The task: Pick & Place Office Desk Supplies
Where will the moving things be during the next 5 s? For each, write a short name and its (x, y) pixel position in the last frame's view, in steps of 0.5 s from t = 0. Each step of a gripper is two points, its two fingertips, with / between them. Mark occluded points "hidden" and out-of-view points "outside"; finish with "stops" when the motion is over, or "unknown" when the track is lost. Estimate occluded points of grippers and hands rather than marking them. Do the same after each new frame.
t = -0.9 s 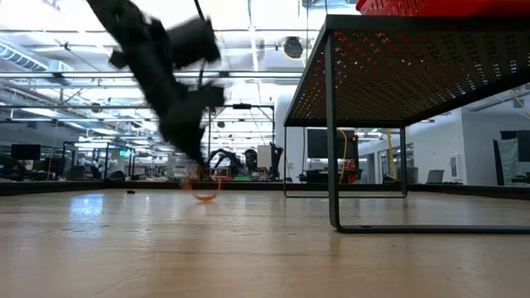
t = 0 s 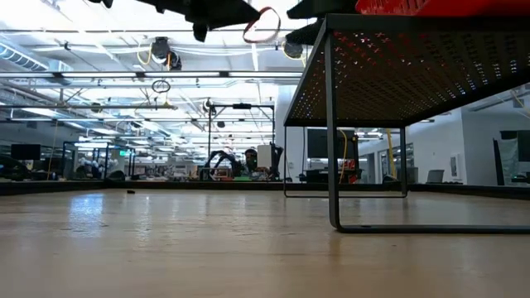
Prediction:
orange rubber band: (262, 26) (263, 11) (269, 15) (275, 19) (277, 22) hidden hidden hidden hidden hidden hidden
robot's left gripper: (259, 18)/(259, 18) (263, 4)/(263, 4) outside outside outside outside (239, 2)/outside outside (153, 59)/(155, 47) (142, 74)/(139, 59) (136, 85)/(130, 70)
robot's right gripper: (288, 29)/(287, 49) (256, 11)/(251, 40) (248, 27)/(245, 47) (249, 30)/(249, 31) (261, 35)/(261, 35) (321, 53)/(321, 53) (330, 62)/(330, 69) (404, 35)/(396, 48) (417, 34)/(408, 51) (430, 34)/(411, 54) (418, 62)/(401, 79)

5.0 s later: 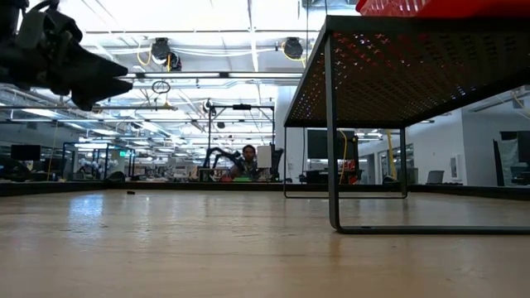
robot's right gripper: (418, 62)/(401, 79) (415, 72)/(399, 87) (394, 89)/(396, 96) (394, 103)/(397, 106) stops

